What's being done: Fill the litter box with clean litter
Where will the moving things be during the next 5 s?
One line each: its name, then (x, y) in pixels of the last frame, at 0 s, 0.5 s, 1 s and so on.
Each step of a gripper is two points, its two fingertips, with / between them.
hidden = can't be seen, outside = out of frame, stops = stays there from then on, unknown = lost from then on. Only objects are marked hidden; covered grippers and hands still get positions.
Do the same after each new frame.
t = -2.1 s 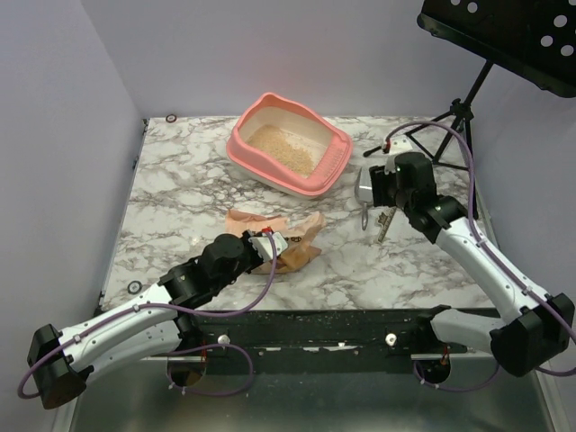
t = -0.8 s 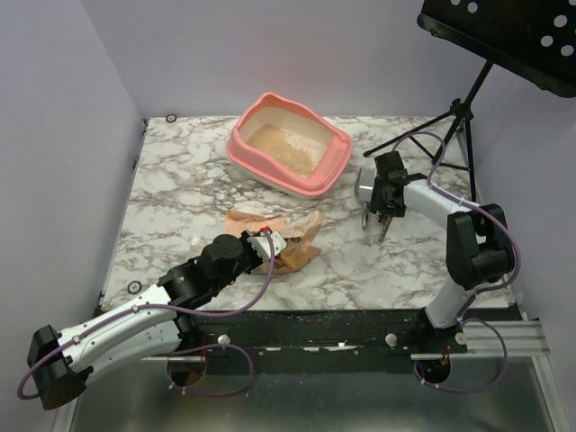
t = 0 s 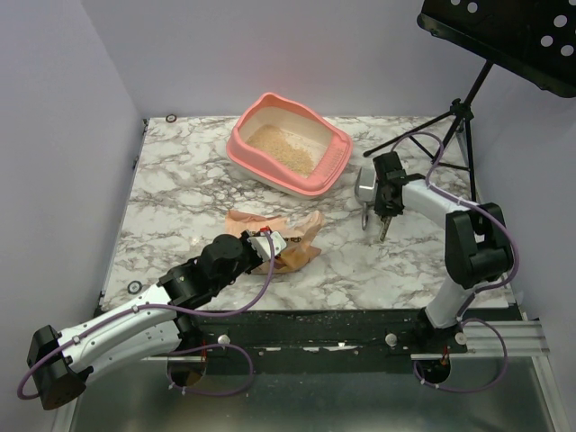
pale grey bag clip: (386, 224) (382, 224) (378, 201) (338, 202) (329, 214) (324, 219) (321, 220) (319, 221) (311, 225) stops
robot's left gripper: (264, 238)/(264, 238) (264, 238)/(264, 238) (260, 219)/(270, 232) (288, 211)/(298, 229) (309, 195)/(317, 212) (310, 193)/(314, 211) (316, 201)/(316, 204) (315, 205)/(315, 205) (305, 213)/(305, 213) stops
robot's right gripper: (382, 214)/(385, 215) (387, 212)/(387, 212) (386, 191)/(386, 191) (348, 192)/(348, 192) (341, 211)/(341, 211) (333, 213)/(333, 213) (332, 212)/(332, 212) (330, 217)/(330, 201) (337, 218)/(339, 192) (322, 229)/(319, 205) (317, 233)/(313, 211)

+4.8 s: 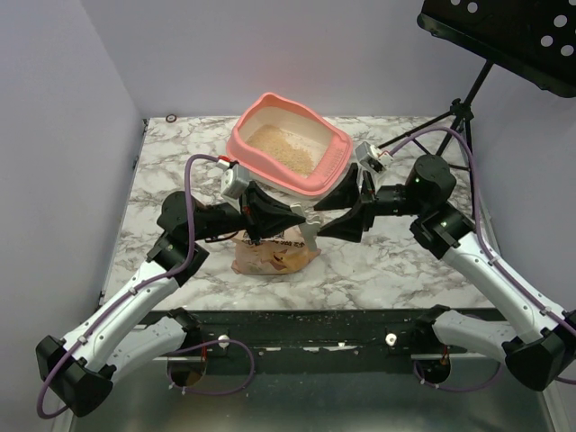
pale grey bag clip: (308, 226) (305, 226) (306, 212) (314, 204) (318, 213) (317, 220) (317, 220) (317, 220) (315, 220) (307, 221) (305, 228)
robot's left gripper: (304, 214)/(304, 214) (303, 212)/(303, 212) (284, 201)/(292, 216) (258, 218)/(263, 222) (274, 234)/(280, 247) (272, 231)/(278, 248) (274, 227)/(280, 243) (277, 234)/(282, 250) (275, 243)/(275, 243) (274, 245)/(274, 245) (272, 250)/(272, 250)
robot's right gripper: (317, 231)/(314, 208) (314, 225)/(313, 222) (318, 211)/(318, 211) (327, 202)/(327, 202) (326, 209)/(326, 209) (328, 219)/(328, 219) (326, 220)/(326, 220) (325, 219)/(325, 219) (327, 221)/(327, 221) (320, 217)/(320, 217) (310, 225)/(310, 225)

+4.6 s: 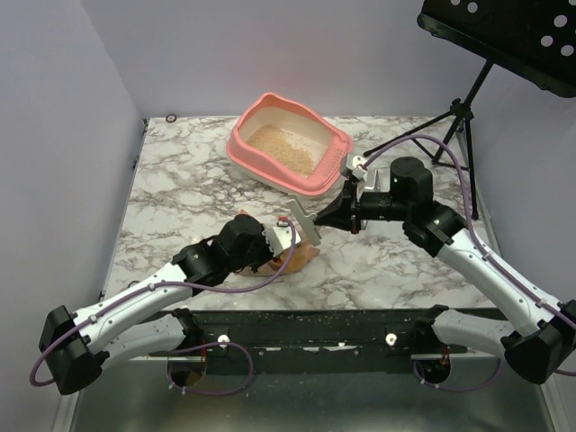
pale grey bag clip: (304, 221) (305, 229) (305, 237) (315, 238) (304, 245) (294, 255) (283, 248) (284, 245) stops
robot's right gripper: (315, 219)/(315, 219) (309, 228)/(309, 228) (318, 234)/(318, 234) (334, 236)/(334, 236) (323, 243)/(323, 243) (306, 251)/(306, 251) (294, 244)/(294, 244) (290, 242)/(290, 242) (292, 245)/(292, 245) (302, 238)/(302, 238) (300, 238)/(300, 238)

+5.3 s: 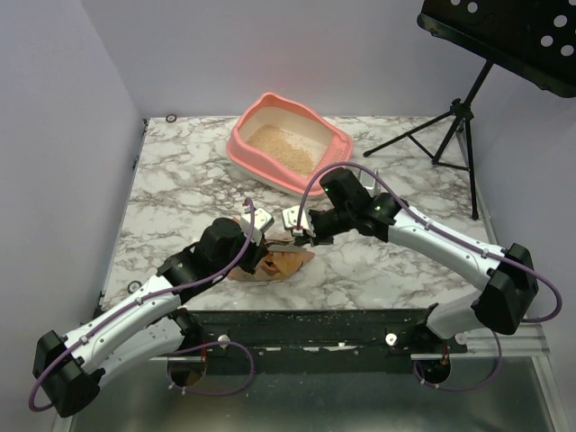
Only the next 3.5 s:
pale grey bag clip: (286, 247) (283, 239) (286, 234) (288, 228) (290, 236) stops
robot's left gripper: (267, 250)/(267, 250) (267, 249)/(267, 249) (266, 247)/(266, 247) (262, 231)/(267, 234) (252, 196)/(264, 203) (241, 188)/(269, 206) (230, 171)/(262, 186) (227, 169)/(260, 183)
robot's right gripper: (297, 241)/(297, 241) (297, 239)/(297, 233) (302, 226)/(309, 191) (305, 202)/(329, 178) (311, 180)/(343, 171) (319, 172)/(353, 169) (333, 165)/(368, 165) (336, 163)/(371, 164)

